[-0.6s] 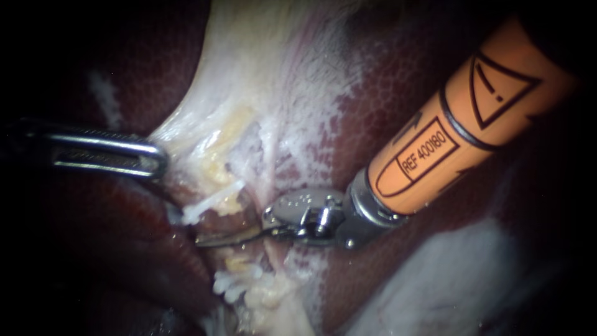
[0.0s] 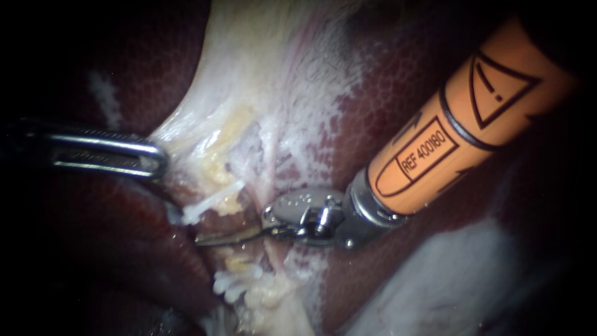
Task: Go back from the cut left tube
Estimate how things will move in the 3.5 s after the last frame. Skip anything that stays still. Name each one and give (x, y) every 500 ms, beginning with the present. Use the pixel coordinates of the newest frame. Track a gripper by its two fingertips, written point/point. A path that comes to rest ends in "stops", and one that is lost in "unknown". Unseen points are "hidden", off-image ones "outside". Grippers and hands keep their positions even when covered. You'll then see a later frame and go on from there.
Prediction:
left gripper: (164, 157)/(160, 174) (164, 157)/(160, 174) (164, 157)/(160, 174) (165, 156)/(161, 173) (166, 156)/(162, 173) (167, 156)/(163, 173) (167, 156)/(163, 173) (179, 163)/(174, 179)
right gripper: (196, 240)/(196, 244) (198, 239)/(202, 255) (201, 239)/(208, 266) (229, 240)/(241, 270) (292, 209)/(305, 251) (340, 181)/(350, 235) (347, 177)/(355, 236) (350, 176)/(358, 237)

